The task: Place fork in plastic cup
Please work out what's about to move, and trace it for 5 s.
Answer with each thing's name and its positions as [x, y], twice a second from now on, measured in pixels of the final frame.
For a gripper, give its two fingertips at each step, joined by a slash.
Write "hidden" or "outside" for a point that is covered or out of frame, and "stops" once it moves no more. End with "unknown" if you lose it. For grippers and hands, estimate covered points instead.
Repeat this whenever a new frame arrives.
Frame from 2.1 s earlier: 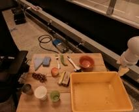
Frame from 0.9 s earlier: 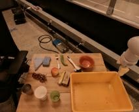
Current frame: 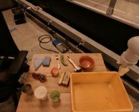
robot's right gripper: [119, 76]/[117, 63] [113, 72]/[107, 59] [107, 72]/[100, 59] [106, 69]/[98, 58] [93, 61]/[83, 53] [81, 59]/[71, 52] [81, 59]/[72, 52] [76, 56]/[67, 50] [68, 55]/[59, 51] [64, 58]/[54, 55] [64, 58]/[55, 54]

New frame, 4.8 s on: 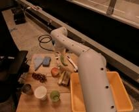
metal fork: [58, 61] [58, 61] [58, 61] [58, 61] [58, 61] [58, 61] [57, 61] [56, 61] [55, 60] [54, 55] [55, 57]
robot's right gripper: [64, 59]/[54, 55] [64, 58]/[54, 54] [59, 58]/[49, 55] [58, 61]/[49, 58] [59, 63]/[50, 60] [60, 64]/[50, 61] [57, 64]/[53, 62] [55, 63]/[55, 63] [55, 62]/[54, 62] [54, 56]/[53, 56] [54, 52]/[54, 52]

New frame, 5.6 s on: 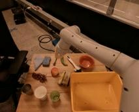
metal fork: [56, 59] [58, 63] [57, 65] [54, 72] [54, 81] [55, 87] [55, 88] [55, 88] [55, 91] [55, 97] [55, 100]
robot's right gripper: [57, 59]/[56, 58] [59, 63]/[58, 63] [59, 63]/[58, 63] [54, 70]/[53, 70] [56, 82]/[54, 82] [56, 86]/[54, 86] [55, 86]/[54, 86] [55, 86]/[54, 86] [55, 89]/[54, 89] [55, 95]/[54, 95] [54, 97]/[53, 98]

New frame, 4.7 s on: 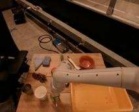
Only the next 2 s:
robot's right gripper: [55, 96]/[53, 96] [54, 98]/[53, 98] [59, 97]/[49, 99] [62, 96]/[46, 98] [62, 96]/[47, 98]

